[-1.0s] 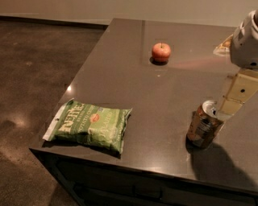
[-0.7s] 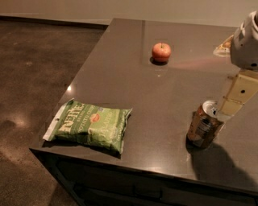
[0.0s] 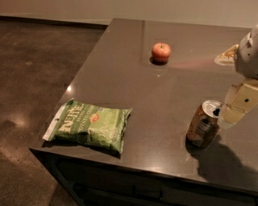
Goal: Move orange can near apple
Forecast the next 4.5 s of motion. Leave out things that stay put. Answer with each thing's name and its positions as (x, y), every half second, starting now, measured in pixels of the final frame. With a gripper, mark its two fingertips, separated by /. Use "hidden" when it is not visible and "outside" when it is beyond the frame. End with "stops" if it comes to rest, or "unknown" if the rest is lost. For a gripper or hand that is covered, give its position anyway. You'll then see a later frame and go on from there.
orange can: (206, 124) (206, 124) (206, 124) (203, 119) (198, 109) (189, 83) (185, 60) (181, 54) (179, 54) (177, 56)
robot gripper: (223, 126)/(215, 61) (221, 135)/(212, 73) (219, 141)/(208, 80) (209, 131)/(202, 94) (200, 120)/(196, 91) (190, 91)/(188, 66) (182, 67)/(183, 46) (178, 60)/(180, 42) (176, 60)/(177, 43) (174, 61)/(176, 45)

